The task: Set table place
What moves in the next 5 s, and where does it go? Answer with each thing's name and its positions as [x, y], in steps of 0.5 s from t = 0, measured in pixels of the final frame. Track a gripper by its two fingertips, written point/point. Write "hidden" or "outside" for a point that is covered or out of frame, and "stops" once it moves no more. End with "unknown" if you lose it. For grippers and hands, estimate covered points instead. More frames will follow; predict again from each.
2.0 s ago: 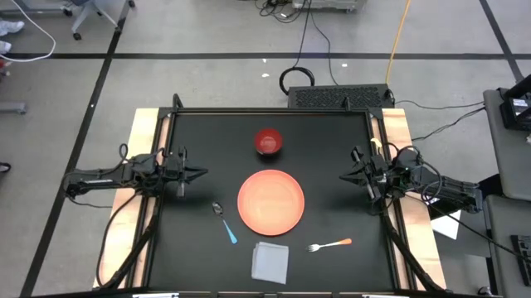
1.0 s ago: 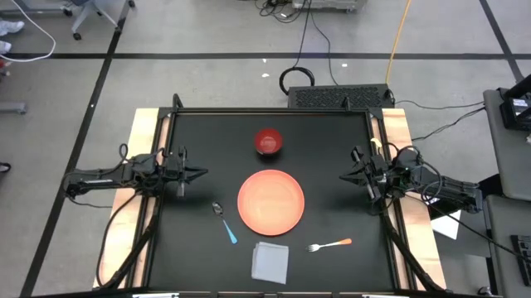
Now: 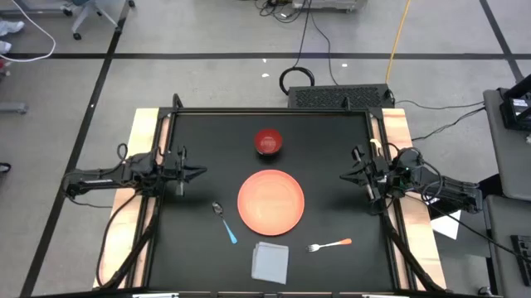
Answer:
left gripper: [207, 168]/[207, 170] [207, 169]/[207, 170] [207, 167]/[207, 169] [207, 165]/[207, 167] [205, 159]/[206, 161] [206, 148]/[206, 150] [222, 143]/[222, 145] [246, 142]/[246, 144] [250, 142]/[250, 143] [253, 137]/[253, 139] [262, 139]/[262, 143]
right gripper: [339, 176]/[339, 178] [339, 176]/[339, 178] [337, 167]/[336, 169] [332, 158]/[332, 160] [328, 156]/[328, 158] stops

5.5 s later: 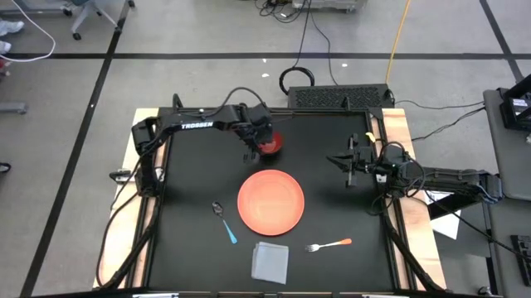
red bowl: [268, 142] [268, 142] [268, 142] [268, 142] [268, 141] [268, 140] [266, 141] [270, 155] [273, 169] [277, 191] [274, 195]
left gripper: [262, 140]/[263, 150] [262, 141]/[263, 151] [262, 143]/[263, 155] [262, 144]/[263, 155] [262, 145]/[263, 155] [263, 148]/[263, 152] [261, 150]/[261, 153] [263, 164]/[263, 166] [265, 178]/[264, 180] [266, 198]/[265, 201] [264, 202]/[263, 204]

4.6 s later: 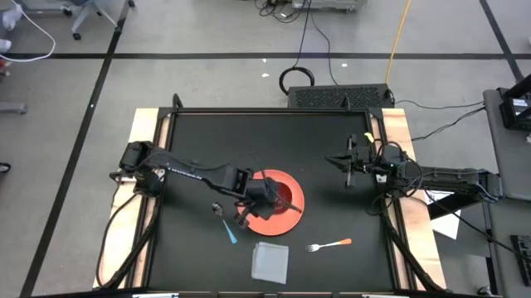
left gripper: [267, 202]/[266, 204] [263, 202]/[262, 204] [263, 203]/[262, 205] [262, 203]/[262, 206] [261, 204]/[260, 206] [259, 204]/[258, 207] [259, 204]/[257, 208] [262, 201]/[256, 212] [265, 205]/[259, 216] [259, 209]/[251, 221] [259, 204]/[252, 217]

